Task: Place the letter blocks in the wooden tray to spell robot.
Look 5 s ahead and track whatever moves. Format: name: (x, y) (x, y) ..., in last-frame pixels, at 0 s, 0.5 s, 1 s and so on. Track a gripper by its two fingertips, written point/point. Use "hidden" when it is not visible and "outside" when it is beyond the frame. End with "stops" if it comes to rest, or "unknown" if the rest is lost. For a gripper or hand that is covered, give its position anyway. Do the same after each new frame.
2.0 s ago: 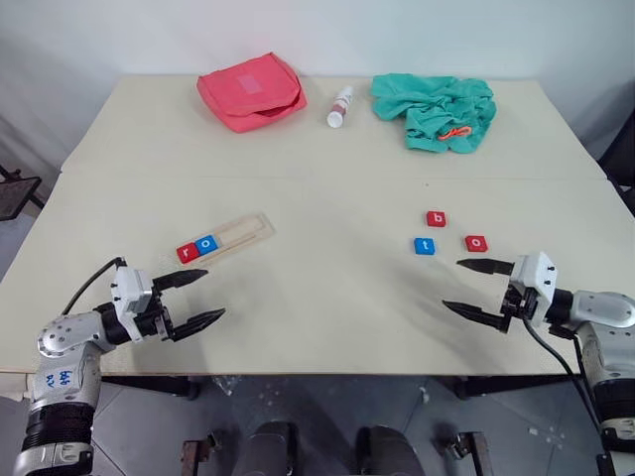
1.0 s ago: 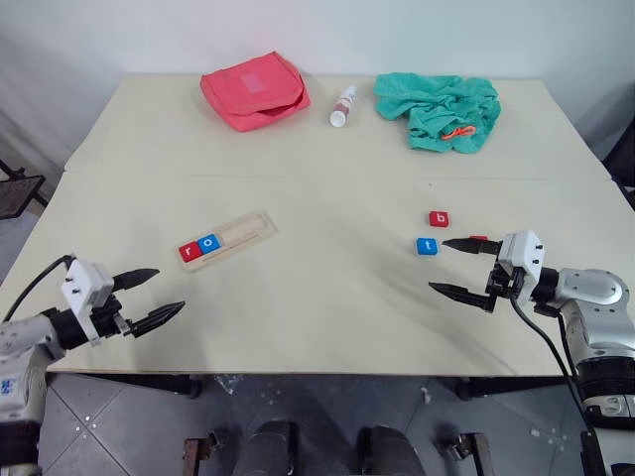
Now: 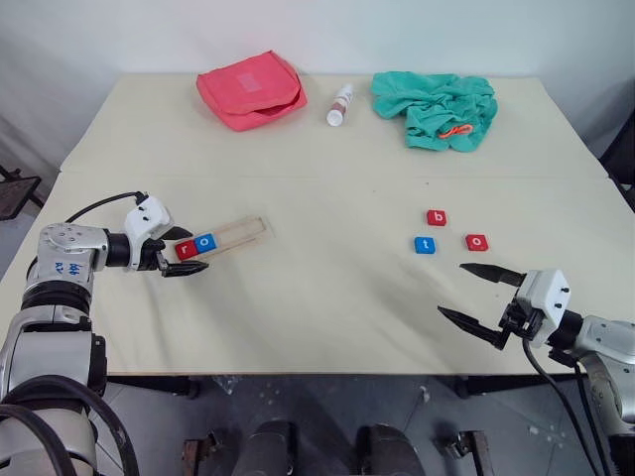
wooden tray: (226, 240) (227, 243) (270, 256) (337, 266) (366, 289) (370, 293) (372, 295) (372, 295) (372, 295) (371, 294) (365, 294)
red letter r block: (188, 252) (189, 254) (230, 262) (297, 265) (324, 284) (329, 287) (332, 289) (332, 289) (332, 289) (331, 288) (325, 288)
blue letter o block: (206, 244) (207, 247) (249, 258) (317, 264) (345, 285) (350, 288) (352, 290) (352, 290) (352, 290) (351, 289) (345, 289)
left gripper: (193, 234)/(209, 265) (197, 238)/(209, 268) (241, 247)/(248, 279) (311, 251)/(314, 286) (337, 266)/(337, 304) (330, 247)/(331, 293) (314, 231)/(317, 281) (299, 244)/(302, 294) (284, 257)/(286, 306) (275, 265)/(277, 314) (278, 266)/(280, 315)
right gripper: (458, 265)/(437, 306) (463, 249)/(439, 292) (460, 258)/(440, 300) (476, 272)/(459, 314) (502, 282)/(480, 322) (515, 271)/(485, 304) (525, 261)/(485, 286) (529, 259)/(489, 283) (532, 257)/(494, 280) (529, 247)/(491, 269) (507, 217)/(469, 231)

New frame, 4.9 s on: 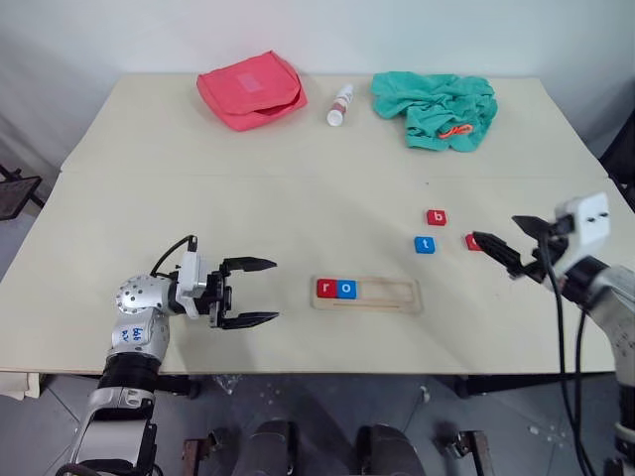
red letter b block: (437, 218) (435, 218) (434, 217) (436, 217) (459, 269) (461, 285) (459, 288) (459, 288) (447, 285) (405, 274) (371, 280)
left gripper: (278, 265)/(280, 314) (280, 269)/(282, 319) (281, 273)/(285, 324) (284, 277)/(287, 328) (280, 263)/(283, 313) (279, 265)/(283, 315) (280, 271)/(283, 321) (277, 280)/(281, 332) (276, 280)/(281, 331) (276, 274)/(280, 325) (275, 279)/(280, 331)
right gripper: (512, 217)/(472, 232) (485, 216)/(454, 227) (459, 214)/(435, 221) (442, 212)/(424, 216) (467, 264)/(447, 267) (475, 268)/(442, 281) (475, 271)/(454, 307) (457, 277)/(449, 305) (446, 276)/(442, 295) (403, 265)/(400, 285) (370, 269)/(367, 291)

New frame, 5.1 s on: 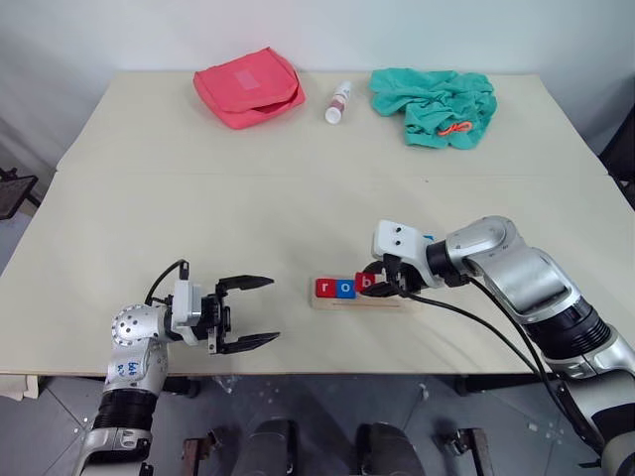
red letter o block: hidden hidden (475, 240) (481, 243) (481, 243) (481, 243) (480, 242) (478, 241) (475, 240) (472, 262) (466, 290)
left gripper: (275, 281)/(280, 333) (274, 283)/(280, 335) (275, 280)/(282, 332) (274, 275)/(280, 325) (276, 270)/(280, 319) (274, 268)/(278, 319) (272, 270)/(277, 321) (269, 274)/(274, 326) (265, 279)/(271, 332) (265, 276)/(270, 328) (264, 273)/(269, 324)
right gripper: (363, 271)/(360, 293) (363, 271)/(362, 306) (389, 259)/(380, 298) (513, 260)/(477, 282) (523, 280)/(484, 297) (526, 273)/(486, 290) (518, 262)/(481, 278) (501, 249)/(472, 258) (483, 236)/(462, 238) (481, 254)/(455, 256) (478, 276)/(443, 277)

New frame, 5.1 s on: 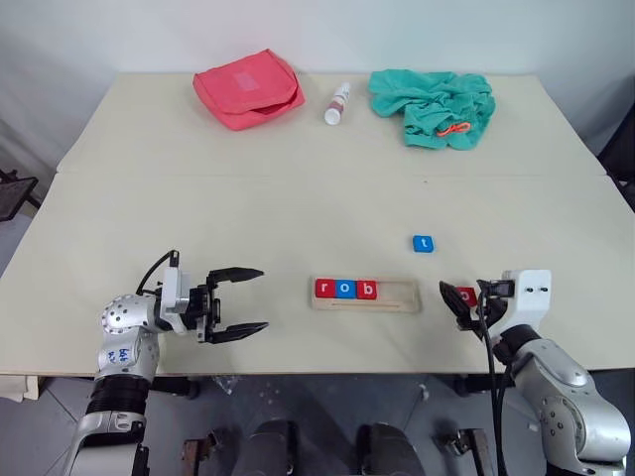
red letter o block: (465, 296) (465, 296) (465, 296) (465, 296) (437, 293) (406, 288) (386, 288) (386, 288) (387, 290) stops
left gripper: (264, 273)/(269, 323) (265, 284)/(269, 336) (267, 298)/(271, 352) (264, 303)/(271, 359) (265, 300)/(272, 355) (266, 297)/(272, 351) (267, 293)/(273, 347) (268, 288)/(274, 342) (268, 289)/(274, 343) (267, 293)/(273, 346) (268, 287)/(275, 340)
right gripper: (477, 281)/(440, 282) (477, 282)/(446, 310) (470, 275)/(466, 316) (457, 287)/(460, 310) (433, 283)/(433, 303) (402, 278)/(401, 298) (381, 273)/(379, 301) (381, 260)/(376, 299) (374, 270)/(372, 275) (377, 280)/(376, 284) (398, 273)/(396, 277)

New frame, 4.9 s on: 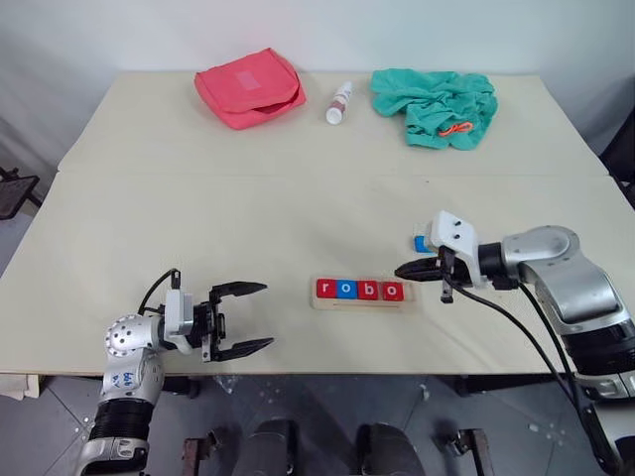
blue letter t block: (423, 244) (423, 244) (423, 244) (423, 244) (423, 244) (423, 244) (421, 244) (430, 253) (454, 279) (447, 293) (447, 293)
left gripper: (268, 287)/(275, 339) (270, 287)/(276, 341) (266, 288)/(272, 341) (268, 280)/(274, 333) (268, 276)/(273, 326) (269, 274)/(273, 324) (266, 282)/(269, 334) (258, 285)/(261, 337) (247, 280)/(252, 330) (251, 275)/(256, 327) (256, 283)/(260, 335)
right gripper: (396, 270)/(394, 274) (406, 285)/(404, 289) (396, 284)/(394, 288) (393, 279)/(392, 283) (462, 246)/(440, 264) (439, 243)/(404, 255) (431, 238)/(404, 242) (437, 248)/(415, 251) (463, 275)/(442, 278) (462, 286)/(425, 290) (465, 285)/(456, 328)

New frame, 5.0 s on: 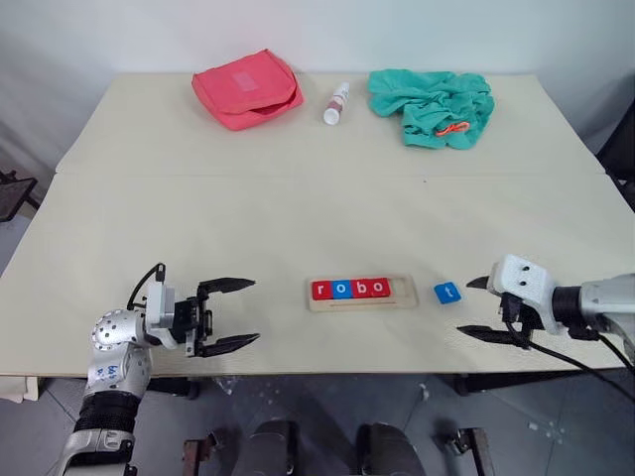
blue letter t block: (447, 293) (434, 286) (421, 279) (401, 274) (401, 280) (401, 287) stops
right gripper: (465, 285)/(456, 328) (445, 277)/(439, 313) (425, 270)/(421, 298) (399, 264)/(397, 285) (398, 261)/(395, 291) (397, 259)/(394, 297) (395, 260)/(393, 282) (392, 266)/(390, 270) (421, 284)/(419, 288) (405, 285)/(403, 289) (423, 292)/(421, 296)

